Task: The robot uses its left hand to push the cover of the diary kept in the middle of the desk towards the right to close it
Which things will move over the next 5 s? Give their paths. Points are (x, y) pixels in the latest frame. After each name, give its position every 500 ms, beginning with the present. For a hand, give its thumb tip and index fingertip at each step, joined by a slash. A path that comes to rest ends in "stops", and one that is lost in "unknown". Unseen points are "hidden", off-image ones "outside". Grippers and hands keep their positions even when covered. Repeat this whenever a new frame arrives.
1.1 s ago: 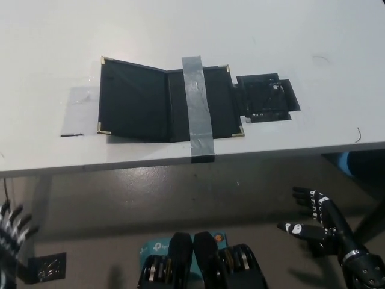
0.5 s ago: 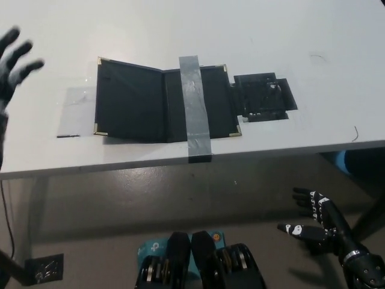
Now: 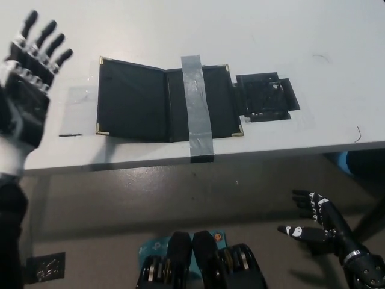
black diary with gold corners: (168, 101) (168, 101) (168, 101) (168, 101) (169, 101) (172, 99) (178, 98) (200, 93) (202, 101) stops
left robot hand: (0, 39)/(34, 12) (17, 61)/(52, 64) (5, 67)/(36, 72) (27, 87)/(52, 99) (66, 85)/(88, 99) (76, 83)/(100, 97) (94, 79)/(118, 94) (170, 46)/(182, 61) (233, 99)/(230, 89) (251, 143)/(232, 116) (283, 111)/(258, 66)
right robot hand: (279, 229)/(293, 192) (279, 229)/(293, 192) (278, 229)/(293, 192) (277, 228)/(292, 191) (276, 227)/(291, 190) (275, 225)/(288, 187) (276, 226)/(289, 188) (274, 229)/(286, 190) (274, 231)/(285, 191) stops

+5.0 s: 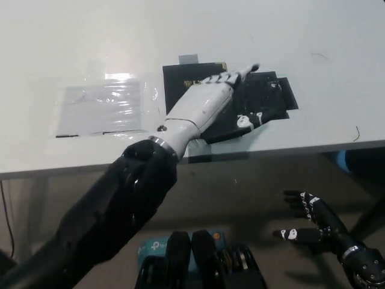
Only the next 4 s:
left robot hand: (283, 111)/(258, 66) (172, 154)/(163, 110) (53, 211)/(51, 185) (24, 246)/(32, 224) (8, 251)/(19, 234) (1, 252)/(10, 236) stops

